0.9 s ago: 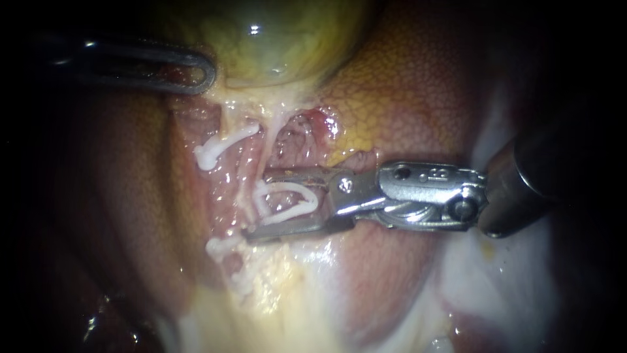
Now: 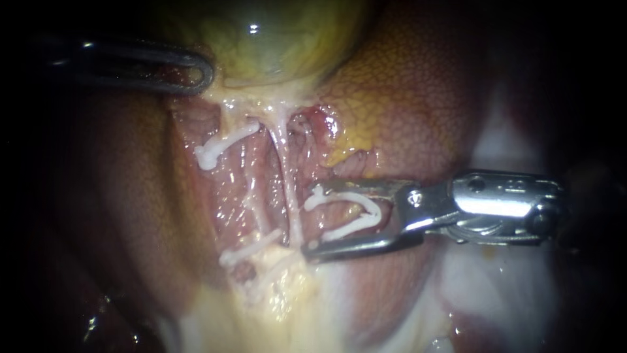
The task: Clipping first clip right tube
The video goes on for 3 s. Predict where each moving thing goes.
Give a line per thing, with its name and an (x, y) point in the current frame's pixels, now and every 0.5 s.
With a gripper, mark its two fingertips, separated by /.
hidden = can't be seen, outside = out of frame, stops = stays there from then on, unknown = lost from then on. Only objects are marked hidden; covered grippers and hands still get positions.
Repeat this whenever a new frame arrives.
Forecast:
white surgical clip: (344, 214) (327, 215) (310, 217) (295, 219) (292, 227) (289, 236) (286, 242)
right clip applier: (312, 188)/(305, 253) (294, 192)/(290, 254) (276, 196)/(275, 255) (260, 202)/(262, 256) (253, 218)/(255, 258) (247, 234)/(248, 260) (241, 247)/(243, 262)

